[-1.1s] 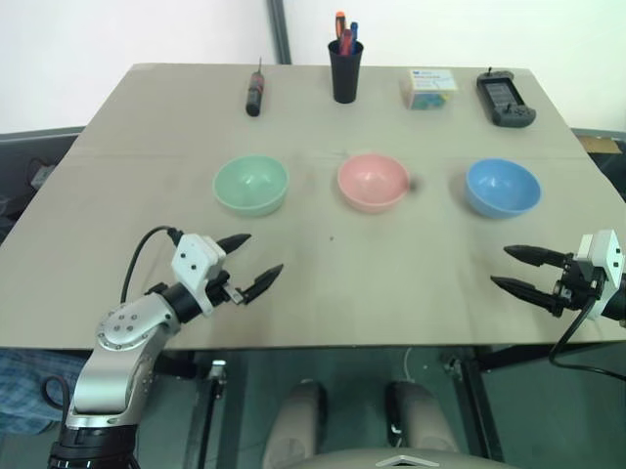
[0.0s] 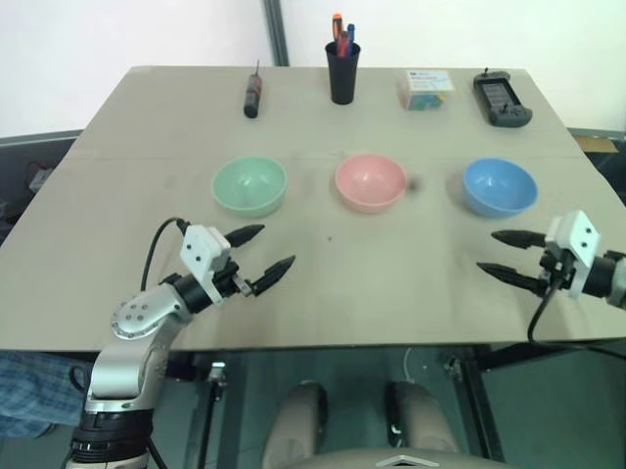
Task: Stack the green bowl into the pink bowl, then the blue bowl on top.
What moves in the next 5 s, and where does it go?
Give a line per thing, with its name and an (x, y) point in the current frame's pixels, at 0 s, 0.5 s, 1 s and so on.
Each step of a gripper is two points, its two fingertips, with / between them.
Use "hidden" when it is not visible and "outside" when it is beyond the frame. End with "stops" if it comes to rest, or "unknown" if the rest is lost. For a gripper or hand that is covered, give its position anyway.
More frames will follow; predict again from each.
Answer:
pink bowl: (372, 183) (372, 183) (372, 183) (372, 189) (373, 205) (373, 219) (373, 225) stops
green bowl: (249, 186) (249, 186) (249, 186) (249, 186) (249, 186) (249, 186) (249, 186) (249, 186) (249, 186) (251, 185) (301, 182)
left gripper: (265, 226)/(295, 256) (253, 226)/(287, 252) (241, 226)/(278, 251) (237, 225)/(275, 251) (244, 223)/(281, 250) (252, 220)/(287, 248) (258, 211)/(292, 241) (263, 186)/(295, 216) (253, 193)/(286, 211) (258, 205)/(287, 227) (303, 207)/(323, 225)
right gripper: (491, 234)/(476, 264) (444, 214)/(432, 241) (396, 199)/(388, 222) (373, 204)/(366, 223) (373, 225)/(366, 243) (375, 228)/(370, 258) (395, 208)/(388, 255) (460, 171)/(444, 217) (467, 165)/(452, 218) (471, 159)/(452, 216) (473, 158)/(453, 214)

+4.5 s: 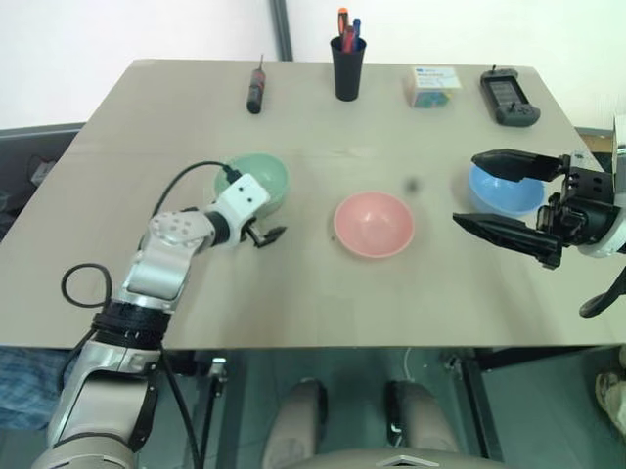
green bowl: (251, 185) (301, 182) (351, 179) (388, 195) (383, 221) (379, 221) (375, 221) stops
blue bowl: (503, 188) (503, 188) (503, 188) (503, 188) (503, 188) (503, 188) (502, 186) (495, 179) (468, 168) (389, 167) (371, 198)
left gripper: (258, 205)/(287, 227) (303, 207)/(323, 225) (349, 208)/(359, 224) (385, 221)/(386, 237) (376, 204)/(376, 236) (335, 153)/(354, 199) (288, 146)/(313, 188) (250, 151)/(278, 194) (242, 154)/(269, 197) (212, 169)/(240, 206) (207, 174)/(235, 210)
right gripper: (471, 159)/(452, 216) (473, 158)/(453, 214) (475, 157)/(453, 212) (477, 155)/(453, 208) (482, 160)/(456, 209) (492, 173)/(466, 214) (494, 188)/(475, 221) (484, 197)/(472, 210) (463, 190)/(450, 200) (392, 194)/(380, 211) (367, 187)/(364, 230)

